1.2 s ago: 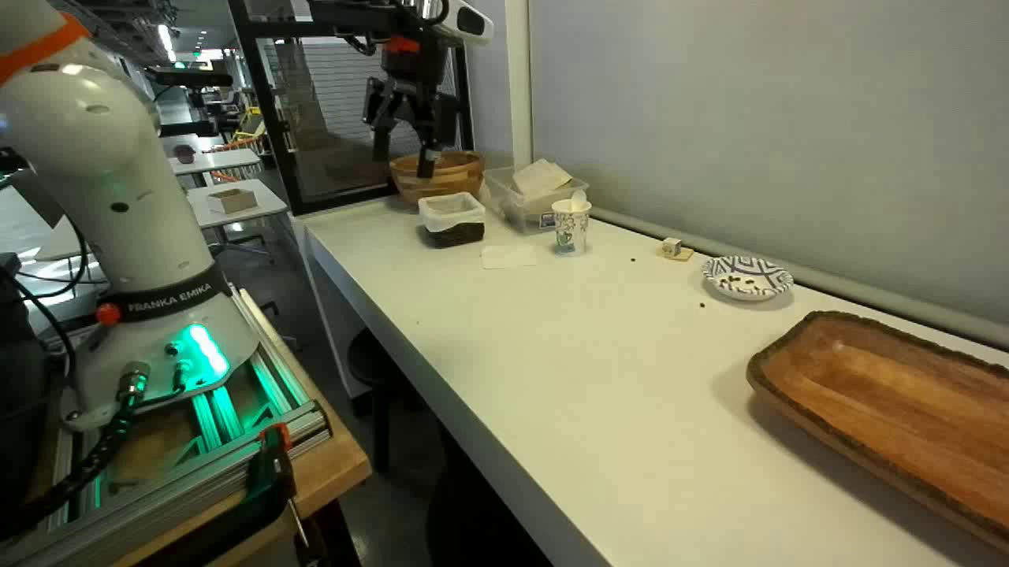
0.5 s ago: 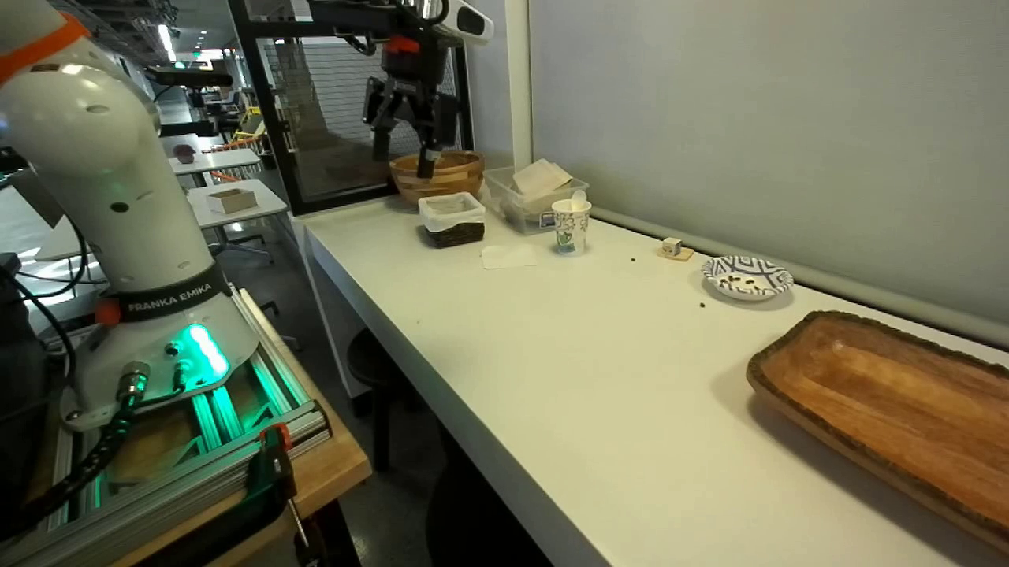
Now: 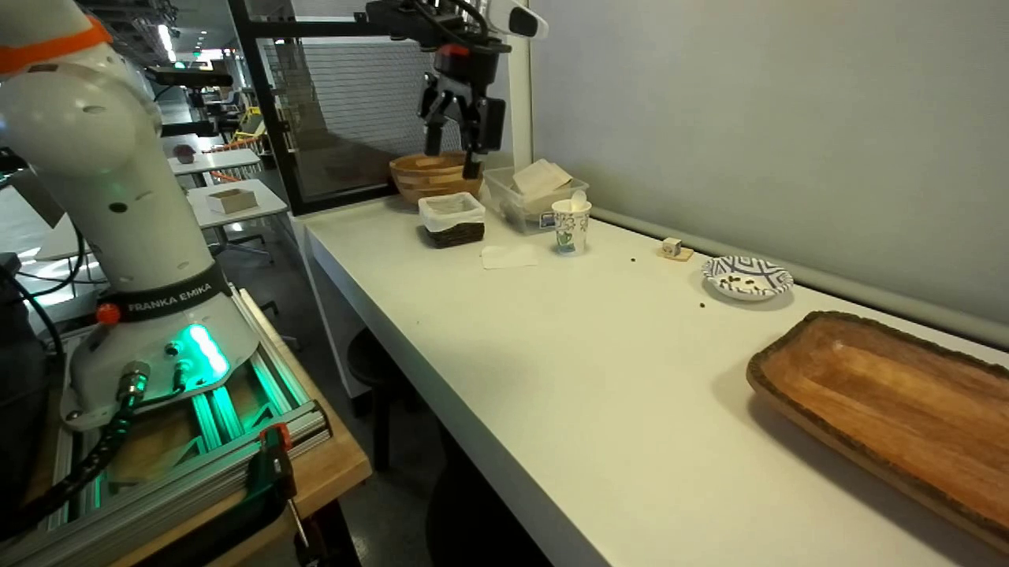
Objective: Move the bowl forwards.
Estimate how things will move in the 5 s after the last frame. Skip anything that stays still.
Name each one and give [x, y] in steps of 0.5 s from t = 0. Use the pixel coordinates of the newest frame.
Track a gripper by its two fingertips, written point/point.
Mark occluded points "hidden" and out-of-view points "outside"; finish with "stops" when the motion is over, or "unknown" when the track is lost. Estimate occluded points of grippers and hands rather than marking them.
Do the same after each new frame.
gripper: [468, 179]/[432, 157] [587, 195]/[554, 173] [680, 224]/[655, 200] [692, 229]/[668, 205] [702, 232]/[682, 205] [719, 253]/[705, 225] [740, 290]/[728, 258] [747, 302]/[736, 268] [745, 298]/[737, 267] [739, 305]/[733, 276] [737, 300]/[735, 290]

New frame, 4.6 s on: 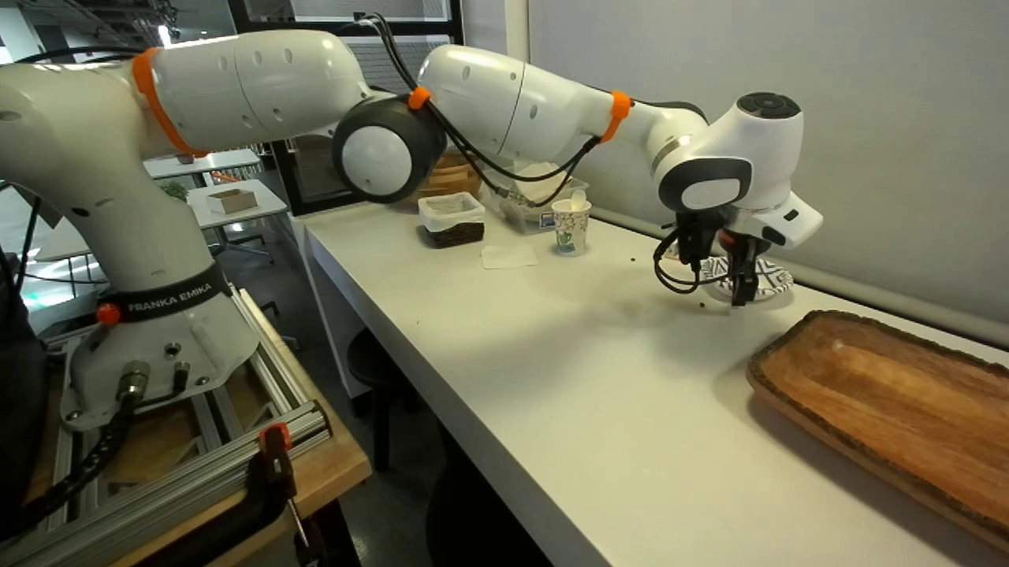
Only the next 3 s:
blue and white patterned bowl: [747, 279] [735, 267] [713, 260] [674, 268] [640, 274] [622, 274] [618, 275]
gripper: [738, 306]/[733, 279] [737, 297]/[736, 292] [723, 289]/[723, 287] [692, 294]/[690, 292] [660, 290]/[658, 288] [652, 295]/[642, 290] [666, 266]/[631, 250]

